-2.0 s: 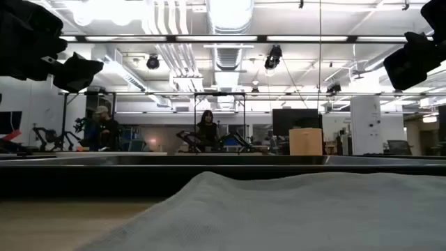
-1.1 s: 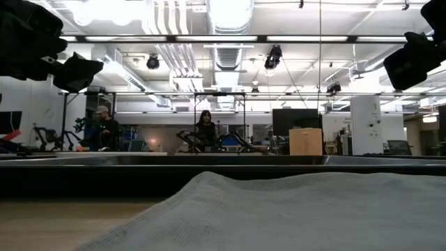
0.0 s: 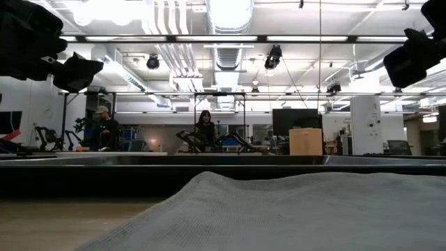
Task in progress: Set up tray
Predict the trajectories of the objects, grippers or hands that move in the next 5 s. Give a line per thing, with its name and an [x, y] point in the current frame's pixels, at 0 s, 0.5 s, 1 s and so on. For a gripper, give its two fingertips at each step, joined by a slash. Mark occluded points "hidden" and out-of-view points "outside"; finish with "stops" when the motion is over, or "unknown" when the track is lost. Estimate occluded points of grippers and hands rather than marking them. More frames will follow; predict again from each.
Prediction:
tan mug: [306, 143] [306, 143] [306, 143] [306, 143] [306, 143] [306, 143] [306, 143] [302, 140] [275, 122] [249, 103] [214, 97]
robot's left gripper: [100, 69]/[71, 51] [101, 61]/[73, 43] [107, 65]/[85, 48] [113, 75]/[100, 61] [113, 72]/[101, 57] [113, 75]/[100, 61] [113, 86]/[101, 74] [112, 104]/[100, 94] [113, 103]/[101, 93] [119, 87]/[109, 71] [121, 32]/[112, 9]
robot's right gripper: [443, 6]/[406, 32] outside/[404, 14] [378, 22]/[364, 41] [363, 35]/[355, 47] [334, 7]/[334, 13] [311, 61]/[310, 62] [315, 115]/[311, 115] [314, 137]/[310, 137] [311, 135]/[311, 135] [284, 100]/[284, 100] [221, 80]/[221, 80]

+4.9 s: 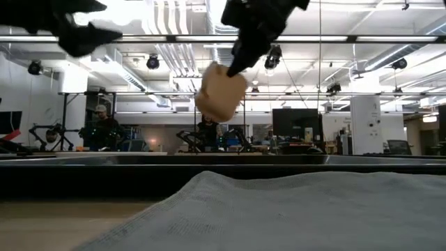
tan mug: [221, 93] [174, 116] [151, 108] [157, 107] [151, 91] [158, 103] [162, 96] [163, 94] [165, 94] [154, 89] [151, 85]
robot's left gripper: [123, 39]/[114, 17] outside [108, 4]/outside [120, 57]/[104, 40] [134, 72]/[109, 63] [141, 67]/[137, 62] [137, 63]/[143, 68] stops
robot's right gripper: [227, 77]/[227, 77] [173, 98]/[173, 98] [160, 91]/[160, 91] [169, 82]/[169, 82] [175, 63]/[174, 64] [172, 90]/[172, 90] [164, 75]/[164, 75] [168, 80]/[168, 80] [163, 77]/[163, 77] [155, 70]/[155, 70] [151, 65]/[151, 65]

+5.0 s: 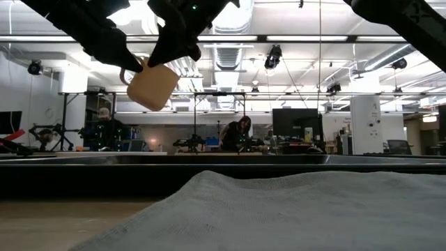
tan mug: [151, 85] [148, 92] [149, 106] [146, 128] [139, 139] stops
robot's left gripper: [137, 67]/[140, 69] [137, 69]/[138, 70] [133, 88]/[134, 88] [125, 110]/[126, 110] [118, 123]/[120, 121] [117, 125]/[118, 123] [109, 128]/[111, 125] [96, 95]/[96, 95] [89, 98]/[90, 97] [91, 119]/[88, 120] [94, 137]/[88, 138]
robot's right gripper: [151, 65]/[151, 65] [162, 28]/[163, 31] outside outside outside outside outside outside outside outside outside/[274, 0]

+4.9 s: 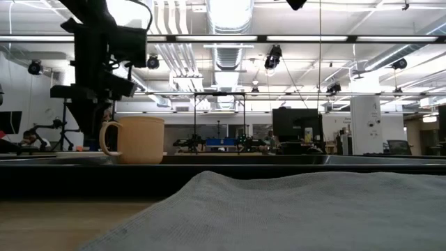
white plate: [111, 155] [111, 155] [111, 155] [111, 155] [111, 155] [111, 149] [134, 117] [173, 70] [208, 68] [228, 80] [211, 132]
robot's left gripper: [94, 135]/[89, 136] [92, 145]/[86, 146] [94, 149]/[88, 150] [91, 157]/[85, 158] [91, 163]/[85, 164] [92, 157]/[92, 157] [104, 118]/[104, 118] [152, 53]/[152, 53] [182, 19]/[182, 19] [195, 57]/[195, 57] [174, 115]/[174, 115]
robot's right gripper: outside outside outside outside outside/[277, 0] outside outside [293, 9]/[290, 13] [307, 18]/[306, 20] [313, 10]/[312, 12] [310, 20]/[309, 22]

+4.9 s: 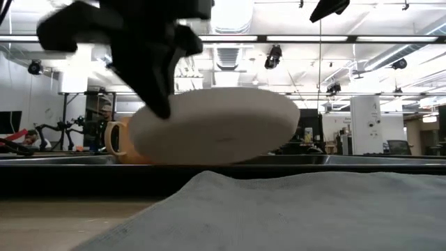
white plate: [214, 127] [199, 153] [197, 157] stops
dark bowl: hidden hidden hidden hidden hidden hidden hidden [103, 15] [146, 44] [190, 91] [194, 121]
robot's left gripper: [173, 106]/[173, 106] [151, 142]/[151, 142] [154, 135]/[143, 135] [101, 64]/[81, 56] outside outside outside [55, 13]/[55, 13] [176, 66]/[176, 66] [185, 97]/[185, 97] [190, 126]/[190, 126]
robot's right gripper: [311, 20]/[310, 22] [309, 19]/[308, 21] [308, 19]/[307, 21] [310, 22]/[309, 24] [312, 27]/[310, 30] [310, 25]/[308, 28] [310, 25]/[308, 27] [310, 25]/[308, 27] [311, 28]/[309, 30] [312, 33]/[311, 35] [312, 32]/[311, 35]

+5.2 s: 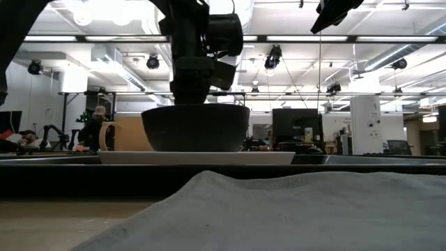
grey cloth napkin: [293, 216] [293, 216] [293, 216] [293, 216] [293, 216] [293, 216] [293, 216] [293, 216] [294, 216] [311, 212] [329, 207]
robot's left gripper: [193, 130]/[193, 130] [201, 110]/[202, 109] [189, 27]/[189, 25] [175, 1]/outside outside [187, 21]/[193, 15] outside outside [126, 129]/[194, 98] [170, 183]/[239, 142] [233, 171]/[263, 151]
robot's right gripper: [313, 31]/[311, 34] [317, 36]/[315, 39] [342, 21]/[333, 32] outside/[330, 7] outside/[336, 6] [369, 6]/[351, 18] outside outside outside stops

